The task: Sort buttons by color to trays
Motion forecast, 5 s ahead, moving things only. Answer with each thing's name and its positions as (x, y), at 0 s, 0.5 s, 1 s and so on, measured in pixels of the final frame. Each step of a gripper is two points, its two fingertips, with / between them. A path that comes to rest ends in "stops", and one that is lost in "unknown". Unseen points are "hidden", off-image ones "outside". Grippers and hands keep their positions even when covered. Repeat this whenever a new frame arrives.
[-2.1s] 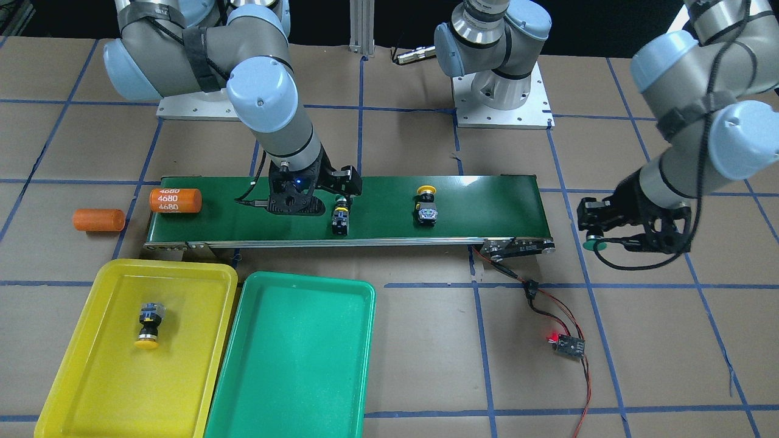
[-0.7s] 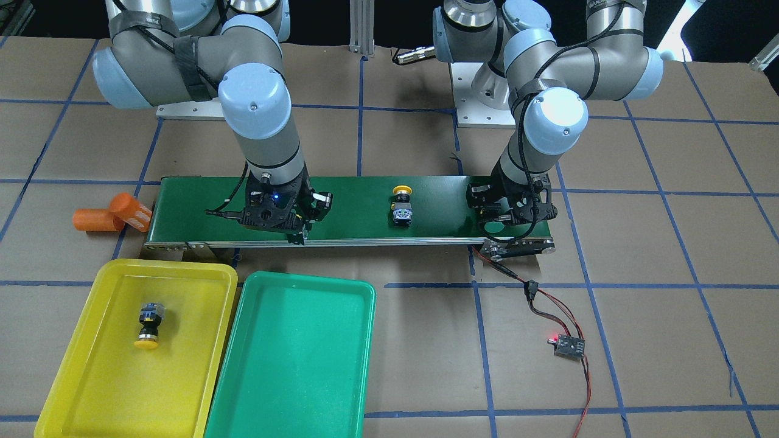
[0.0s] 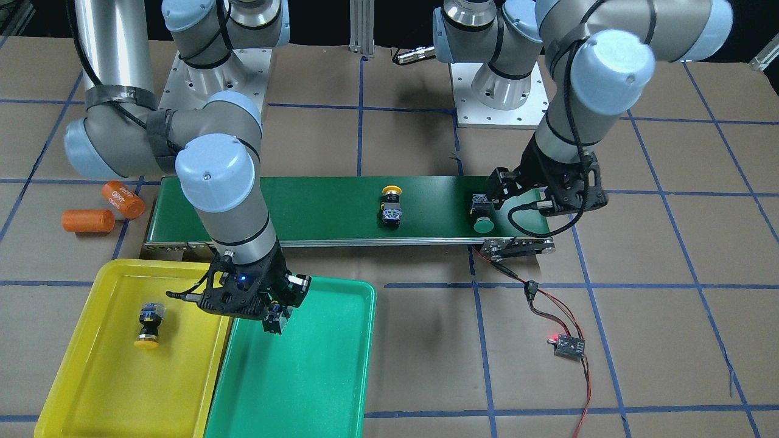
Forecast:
green push button: (276, 316) (283, 334) (291, 353) stops
yellow push button: (391, 206) (382, 206) (373, 206) (364, 206) (355, 207) (348, 208) hidden hidden hidden (179, 332) (181, 334)
green push button: (482, 213) (473, 213) (463, 213) (454, 213) (445, 214) (436, 214) (427, 214) (418, 214) (409, 214) (400, 214) (392, 214)
robot's left gripper: (552, 195)/(503, 202) (572, 176)/(515, 181) (571, 168)/(515, 172) (576, 162)/(519, 164) (578, 161)/(520, 163) (579, 161)/(521, 162) (579, 162)/(522, 164) stops
robot's right gripper: (285, 314)/(267, 311) (293, 314)/(243, 306) (288, 236)/(238, 225) (320, 214)/(274, 207) (359, 212)/(315, 209) (360, 214)/(317, 210) (349, 219)/(319, 216) (330, 224)/(311, 222) (259, 265)/(239, 261) (185, 323)/(163, 320) (192, 315)/(143, 308)

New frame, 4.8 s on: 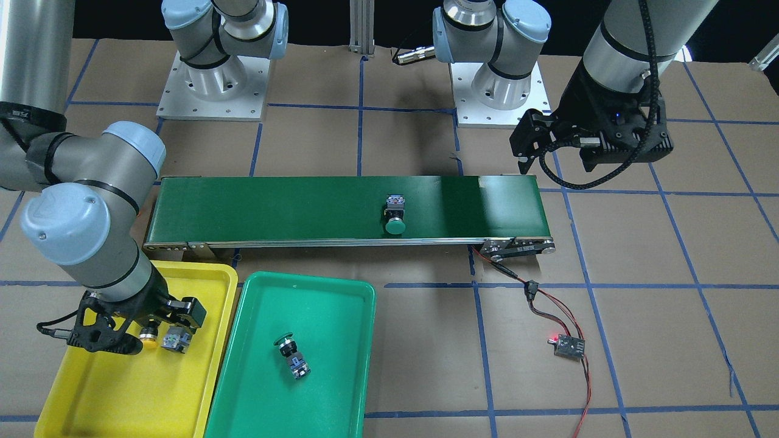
green push button: (394, 214) (387, 214) (379, 214) (370, 214) (362, 215) (353, 215) (345, 216) (337, 216) (314, 254) (288, 300) (268, 335)
robot's right gripper: (188, 326)/(150, 320) (199, 259)/(146, 252) (254, 195)/(203, 190) (274, 202)/(225, 195) (315, 201)/(267, 199) (348, 205)/(303, 201) (364, 204)/(322, 200) (358, 206)/(325, 202) (343, 212)/(325, 209) (300, 273)/(279, 268) (283, 331)/(258, 324)

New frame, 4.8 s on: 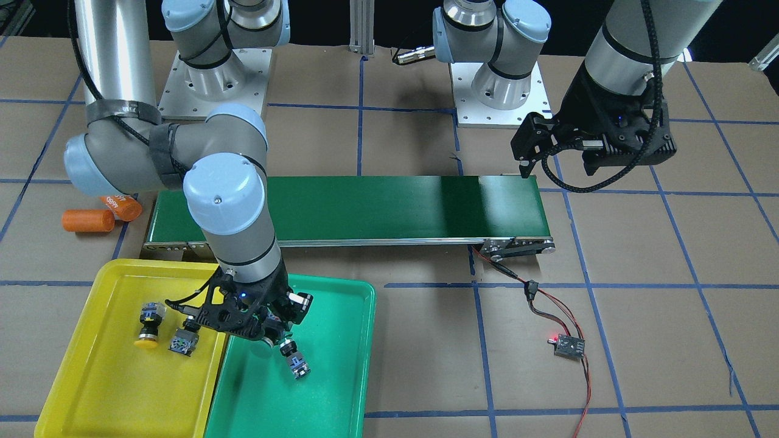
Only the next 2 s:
green push button: (270, 331) (262, 342) (254, 354) (248, 363) (248, 363)
robot's right gripper: (287, 320)/(266, 315) (285, 327)/(237, 314) (290, 238)/(236, 226) (264, 185)/(210, 179) (220, 173)/(165, 164)

